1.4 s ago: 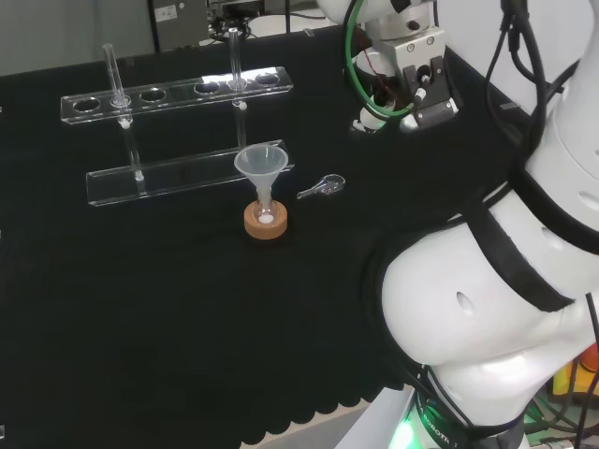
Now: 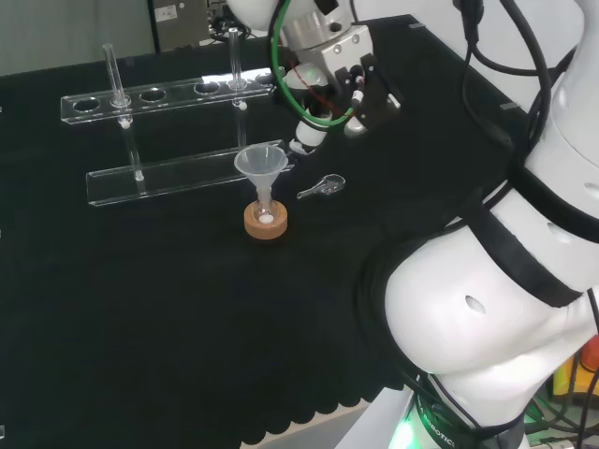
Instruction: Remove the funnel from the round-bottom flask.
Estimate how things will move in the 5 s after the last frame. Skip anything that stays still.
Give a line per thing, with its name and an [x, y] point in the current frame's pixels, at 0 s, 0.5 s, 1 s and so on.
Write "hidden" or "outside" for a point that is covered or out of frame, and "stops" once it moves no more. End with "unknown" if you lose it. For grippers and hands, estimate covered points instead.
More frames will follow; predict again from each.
robot's hand: [297, 127] [270, 138] [252, 141] [244, 134] [239, 146] [259, 151] [257, 155] [256, 152] [252, 157] [248, 164] [248, 165]

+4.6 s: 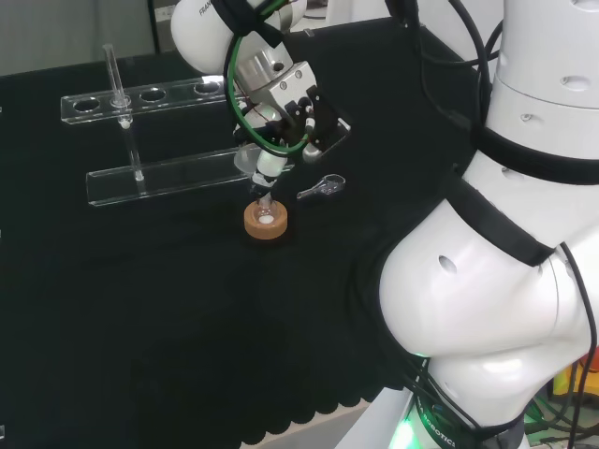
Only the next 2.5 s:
translucent plastic funnel: [260, 167] [261, 168] [263, 168] [262, 161] [261, 143] [262, 123]
robot's hand: [247, 164] [248, 165] [263, 166] [265, 159] [266, 140] [268, 121]

